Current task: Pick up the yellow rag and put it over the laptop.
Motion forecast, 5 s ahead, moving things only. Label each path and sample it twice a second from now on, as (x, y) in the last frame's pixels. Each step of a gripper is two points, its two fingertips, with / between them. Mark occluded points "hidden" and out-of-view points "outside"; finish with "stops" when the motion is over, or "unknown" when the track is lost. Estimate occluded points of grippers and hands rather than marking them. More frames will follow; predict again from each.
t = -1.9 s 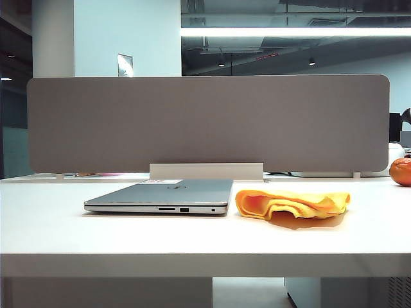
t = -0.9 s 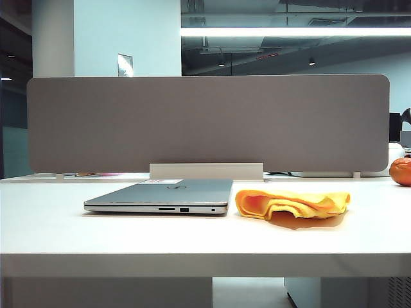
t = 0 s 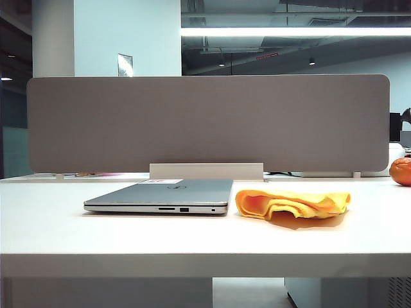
yellow rag: (292, 204) (292, 204) (292, 204) (293, 205) (293, 206) (282, 188) (239, 119) (201, 140) (176, 161) (177, 173) (196, 168)
robot's right gripper: outside (408, 68)/(409, 70) (323, 127)/(348, 145) (276, 167)/(311, 178) (266, 216)/(305, 206) (280, 203)/(282, 203) (242, 105)/(244, 105) (203, 109)/(205, 109) (177, 164)/(181, 164) (151, 150)/(186, 154) (163, 115)/(199, 122)

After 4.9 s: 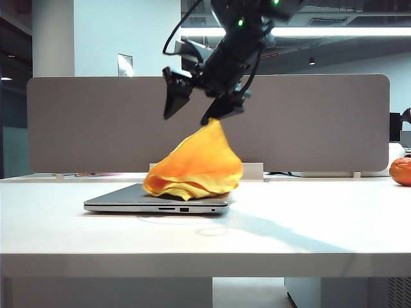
yellow rag: (196, 166) (199, 184) stops
robot's right gripper: (160, 118)/(197, 124) (158, 111)/(190, 118) (190, 126)/(191, 126) (238, 93)/(239, 93) (303, 84)/(304, 85) (350, 75)/(351, 76) (384, 97)/(386, 98) outside outside outside outside

